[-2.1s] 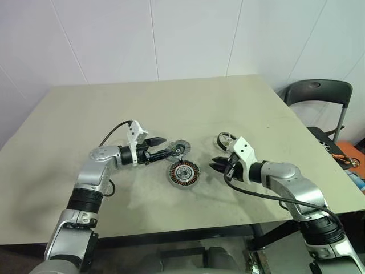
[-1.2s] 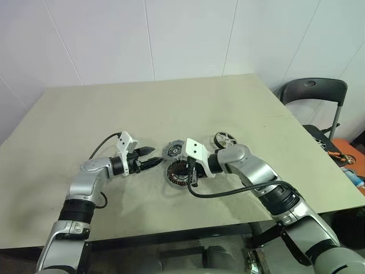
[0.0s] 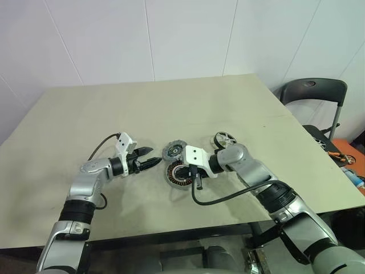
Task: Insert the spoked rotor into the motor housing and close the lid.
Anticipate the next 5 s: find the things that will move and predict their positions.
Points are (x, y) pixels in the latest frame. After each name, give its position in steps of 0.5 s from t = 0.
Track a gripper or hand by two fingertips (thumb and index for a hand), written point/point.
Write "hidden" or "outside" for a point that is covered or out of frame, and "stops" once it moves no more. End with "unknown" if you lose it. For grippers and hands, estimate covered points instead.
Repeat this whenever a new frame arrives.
left gripper: (153, 149)/(162, 159) (154, 150)/(163, 160) (155, 150)/(164, 160) (155, 151)/(164, 160) (156, 150)/(164, 161) (155, 151)/(164, 161) (156, 151)/(165, 161) (157, 151)/(166, 161) (157, 151)/(166, 161) (157, 147)/(166, 157) (157, 141)/(166, 150)
right gripper: (176, 172)/(175, 175) (186, 167)/(186, 170) (184, 166)/(184, 168) (181, 169)/(181, 171) (176, 171)/(176, 174) (178, 170)/(178, 173) (177, 170)/(177, 173) (181, 169)/(181, 172) (177, 169)/(177, 172) (190, 163)/(190, 166) (211, 151)/(211, 154)

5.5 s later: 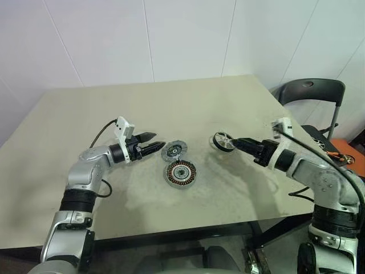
silver spoked rotor: (225, 142) (224, 141) (223, 141) (221, 141) (220, 141) (217, 140) (212, 139) (208, 138) (208, 136) (195, 136) (177, 180)
motor housing with copper coils: (181, 174) (180, 174) (179, 174) (178, 174) (177, 174) (175, 174) stops
gray round motor lid: (175, 151) (174, 151) (173, 151) (172, 151) (170, 151) (168, 151) stops
left gripper: (157, 134)/(166, 143) (157, 137)/(166, 146) (155, 141)/(165, 150) (156, 144)/(164, 153) (154, 145)/(163, 155) (153, 146)/(162, 156) (153, 147)/(162, 157) stops
right gripper: (232, 140)/(232, 143) (233, 138)/(234, 141) (232, 140)/(232, 144) (226, 137)/(226, 142) (220, 139)/(220, 144) (215, 141)/(214, 144) (209, 139)/(208, 142) (208, 141)/(206, 143) (208, 141)/(206, 143) (199, 142)/(199, 144) (188, 186)/(188, 188)

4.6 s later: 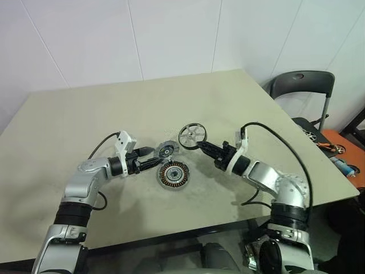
silver spoked rotor: (193, 136) (172, 180) (169, 172) (171, 170) (173, 170) (174, 170) (175, 170) (178, 167) (178, 166) (178, 166) (181, 167)
motor housing with copper coils: (173, 175) (173, 175) (176, 175) (176, 175) (176, 175) (177, 175) (178, 174) (180, 173) stops
right gripper: (197, 142)/(197, 144) (184, 186)/(184, 189) (177, 176)/(177, 179) (178, 174)/(178, 176) (179, 175)/(179, 178) (180, 176)/(180, 178) (182, 174)/(182, 177) (185, 171)/(185, 174) stops

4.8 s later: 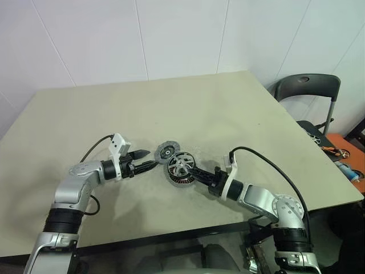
silver spoked rotor: (181, 165) (181, 169) (181, 168) (183, 170) (185, 171) (186, 171) (185, 170) (159, 167) (132, 164) (127, 164) (127, 164)
motor housing with copper coils: (181, 173) (181, 173) (180, 172) (182, 172) (185, 172) (185, 172) (185, 172) (159, 169) (132, 166) (127, 166) (127, 166)
gray round motor lid: (167, 152) (167, 152) (167, 152) (167, 152) (170, 151) (169, 151) (169, 151) (154, 148) (139, 144) stops
left gripper: (151, 152)/(159, 162) (151, 153)/(159, 163) (151, 153)/(159, 163) (152, 151)/(160, 161) (154, 147)/(162, 158) (144, 145)/(153, 155) (146, 146)/(155, 155) (145, 145)/(154, 155) (144, 145)/(153, 155) (132, 153)/(136, 166) (113, 166)/(110, 185)
right gripper: (188, 169)/(188, 171) (187, 174)/(187, 176) (185, 168)/(189, 176) (214, 170)/(217, 173) (202, 158)/(201, 160) (233, 162)/(232, 163) (231, 163)/(229, 164) (229, 163)/(227, 165) (226, 164)/(225, 165) (222, 164)/(221, 166) (218, 164)/(216, 166)
human hand: outside outside outside outside (301, 114)/(305, 120) (204, 174)/(172, 176) (202, 175)/(171, 179) (182, 170)/(151, 164) (162, 166)/(132, 149) outside outside

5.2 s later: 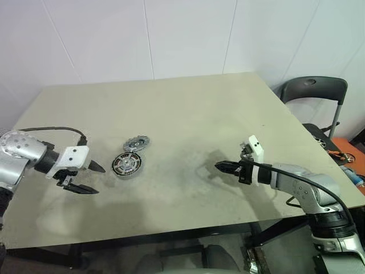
silver spoked rotor: (127, 164) (126, 164) (126, 164) (127, 164) (128, 164) (128, 164) (128, 165) (129, 164) (140, 160) (158, 162) (159, 172)
motor housing with copper coils: (127, 166) (127, 166) (127, 166) (128, 166) (128, 165) (128, 165) (128, 166) (130, 165) (140, 161) (159, 163) (159, 174)
gray round motor lid: (136, 143) (136, 144) (136, 144) (136, 143) (134, 144) (130, 141) (130, 137) (133, 137) (144, 134) (166, 136) (168, 148)
left gripper: (106, 172)/(99, 192) (114, 171)/(105, 190) (122, 170)/(112, 189) (123, 171)/(116, 188) (125, 171)/(119, 186) (124, 171)/(122, 182) (124, 172)/(124, 179) (126, 172)/(125, 179) (136, 169)/(136, 175) (154, 171)/(153, 177) (154, 180)/(151, 186)

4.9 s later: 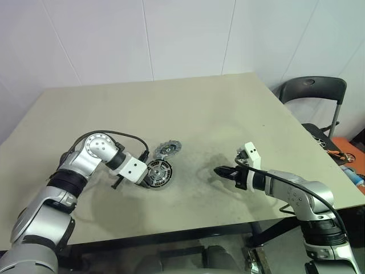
silver spoked rotor: (158, 173) (161, 170) (164, 167) (164, 165) (162, 165) (161, 166) (159, 167) (156, 167) (154, 167) stops
motor housing with copper coils: (158, 174) (161, 171) (164, 169) (164, 167) (162, 167) (161, 168) (159, 168) (156, 169) (154, 169) stops
gray round motor lid: (168, 149) (168, 147) (168, 145) (165, 144) (164, 145) (162, 145) (160, 146) (157, 146) (154, 146) stops
left gripper: (153, 181)/(150, 187) (157, 177)/(154, 184) (161, 173)/(158, 182) (161, 170)/(157, 179) (143, 165)/(143, 172) (125, 160)/(129, 165) (134, 153)/(139, 156) (135, 157)/(140, 160) (137, 160)/(140, 165) (137, 163)/(141, 167) (130, 164)/(135, 168)
right gripper: (215, 168)/(214, 170) (214, 169)/(213, 171) (213, 170)/(212, 172) (213, 172)/(211, 174) (195, 157)/(192, 161) (177, 141)/(173, 149) (181, 146)/(178, 159) (176, 151)/(173, 160) (170, 156)/(168, 161) (163, 157)/(162, 160) (160, 165)/(158, 168)

